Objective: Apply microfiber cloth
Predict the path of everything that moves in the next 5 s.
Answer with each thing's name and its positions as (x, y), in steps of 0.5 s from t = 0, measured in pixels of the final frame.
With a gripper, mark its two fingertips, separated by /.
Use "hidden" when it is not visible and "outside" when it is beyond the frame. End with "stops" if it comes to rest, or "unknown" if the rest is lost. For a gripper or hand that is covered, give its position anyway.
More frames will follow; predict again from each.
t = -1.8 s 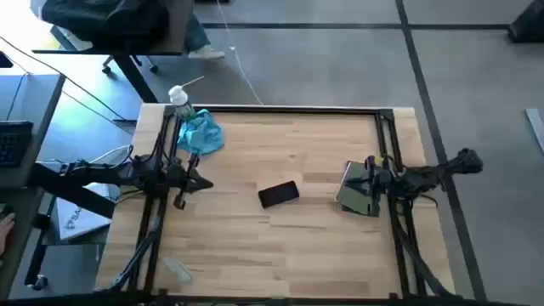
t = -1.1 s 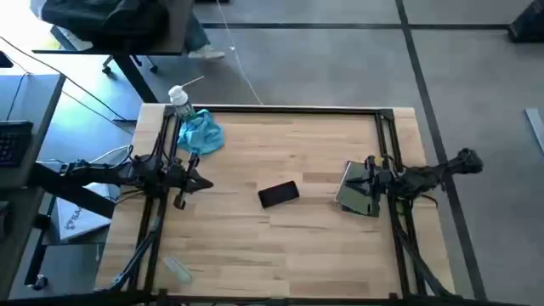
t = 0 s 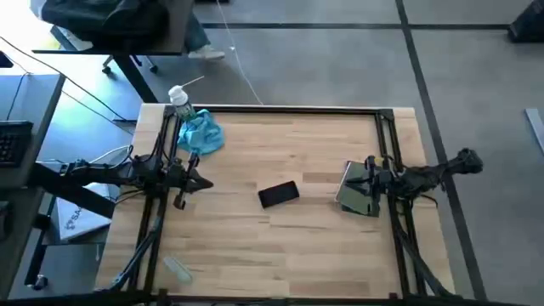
pink smartphone with black screen: (279, 195) (279, 195) (279, 195) (279, 195) (279, 195) (279, 195) (279, 195) (280, 197) (281, 202) (281, 201) (285, 186)
left gripper: (213, 185)/(213, 184) (213, 183)/(213, 181) (213, 170)/(212, 169) (226, 167)/(225, 162) (249, 177)/(248, 167) (262, 180)/(263, 171) (264, 187)/(265, 178) (265, 196)/(267, 188) (267, 207)/(270, 200) (270, 212)/(273, 205) (269, 202)/(271, 196)
right gripper: (345, 184)/(345, 181) (345, 183)/(345, 181) (346, 182)/(346, 179) (353, 175)/(354, 172) (360, 181)/(362, 166) (345, 195)/(351, 169) (318, 199)/(322, 181) (296, 205)/(298, 192) (286, 210)/(290, 197) (279, 209)/(284, 198) (280, 191)/(284, 183)

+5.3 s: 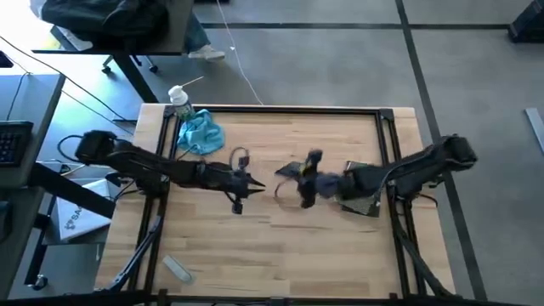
pink smartphone with black screen: (289, 171) (287, 176) (283, 181) (281, 182) (279, 181) (276, 182) (275, 182) (274, 180) (273, 179) (272, 177) (283, 163)
left gripper: (265, 190)/(266, 186) (261, 188)/(262, 184) (263, 186)/(264, 180) (264, 183)/(264, 173) (266, 182)/(265, 168) (272, 185)/(272, 170) (274, 185)/(274, 172) (273, 183)/(275, 175) (272, 180)/(273, 174) (270, 177)/(270, 171) (249, 149)/(244, 140)
right gripper: (283, 175)/(285, 167) (286, 178)/(287, 173) (281, 183)/(283, 177) (278, 184)/(282, 178) (277, 183)/(280, 178) (275, 184)/(278, 178) (274, 184)/(277, 178) (273, 184)/(276, 178) (272, 184)/(275, 177) (272, 184)/(275, 177) (283, 168)/(286, 162)

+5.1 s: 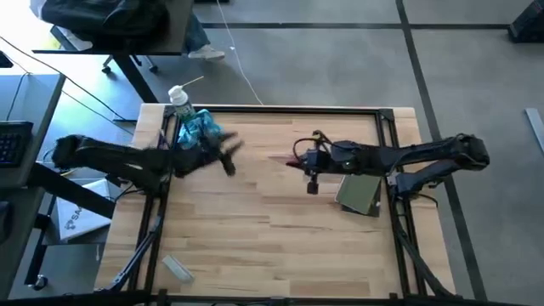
pink smartphone with black screen: (286, 160) (288, 159) (289, 166) (289, 170) (289, 174) (290, 177) (290, 177) (293, 175) (300, 161) (302, 155) (301, 166)
white spray can with straw: (182, 103) (182, 103) (182, 103) (182, 105) (182, 105) (182, 105) (185, 105) (195, 103) (224, 128) (241, 176) (242, 200)
left gripper: (244, 142)/(237, 133) (215, 106)/(209, 98) (206, 79)/(197, 76) (192, 88)/(183, 83) (189, 92)/(180, 87) (187, 96)/(177, 90) (186, 98)/(177, 92) (195, 95)/(186, 90) (218, 119)/(213, 113) (231, 167)/(235, 158) (232, 194)/(241, 186)
right gripper: (286, 164)/(289, 158) (289, 165)/(292, 159) (292, 171)/(294, 165) (292, 174)/(294, 168) (293, 178)/(296, 172) (294, 181)/(297, 175) (294, 181)/(297, 175) (297, 179)/(299, 173) (303, 166)/(306, 160) (305, 162)/(308, 156) (303, 173)/(307, 167)

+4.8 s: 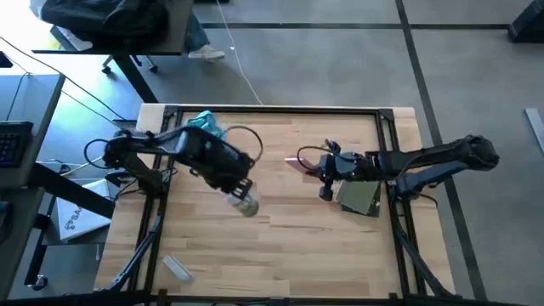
pink smartphone with black screen: (302, 166) (300, 167) (299, 169) (298, 170) (298, 172) (298, 174) (300, 172) (301, 169) (299, 165) (283, 166) (261, 166)
white spray can with straw: (241, 201) (243, 199) (244, 198) (245, 197) (245, 196) (246, 195) (246, 195) (246, 195) (251, 198) stops
left gripper: (231, 194)/(240, 185) (233, 194)/(242, 186) (235, 195)/(245, 187) (238, 194)/(247, 186) (242, 189)/(249, 180) (246, 183)/(251, 174) (246, 190)/(252, 181) (246, 196)/(252, 187) (251, 198)/(255, 188) (240, 184)/(238, 178) (233, 194)/(231, 191)
right gripper: (304, 173)/(308, 167) (302, 174)/(306, 168) (300, 175)/(303, 169) (298, 176)/(302, 170) (299, 178)/(303, 172) (300, 179)/(303, 173) (301, 176)/(305, 170) (303, 173)/(306, 167) (300, 169)/(304, 163) (282, 170)/(285, 164) (264, 168)/(266, 163)

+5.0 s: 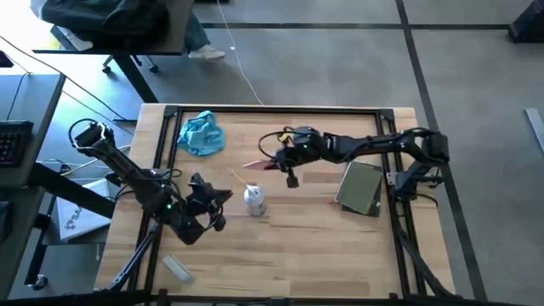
pink smartphone with black screen: (261, 166) (264, 172) (266, 165) (269, 152) (271, 142) (269, 143) (267, 142) (266, 141) (264, 140) (257, 142) (256, 140)
left gripper: (233, 194)/(231, 191) (247, 187)/(246, 184) (257, 170)/(256, 167) (259, 159)/(258, 157) (260, 148)/(259, 146) (254, 142)/(254, 138) (254, 139)/(254, 134) (257, 137)/(256, 132) (260, 135)/(258, 130) (255, 135)/(253, 131) (255, 132)/(252, 128)
right gripper: (264, 168)/(266, 163) (268, 176)/(269, 170) (271, 168)/(272, 162) (273, 157)/(274, 151) (275, 147)/(276, 141) (271, 149)/(273, 143) (270, 149)/(273, 142) (270, 148)/(274, 140) (270, 146)/(274, 137) (283, 162)/(285, 152) (266, 177)/(268, 168)

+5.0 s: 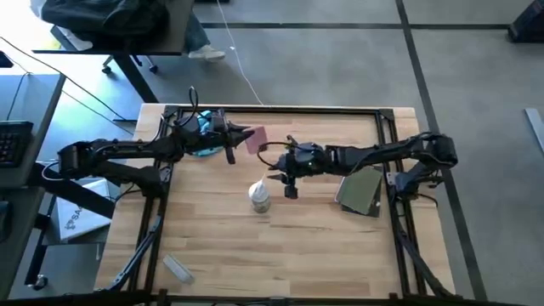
pink smartphone with black screen: (256, 140) (256, 141) (257, 139) (264, 142) (266, 143) (261, 140) (261, 141) (262, 144) (264, 150) (266, 151) (257, 141)
right gripper: (266, 177)/(268, 168) (260, 176)/(261, 167) (259, 171)/(260, 167) (254, 176)/(255, 173) stops

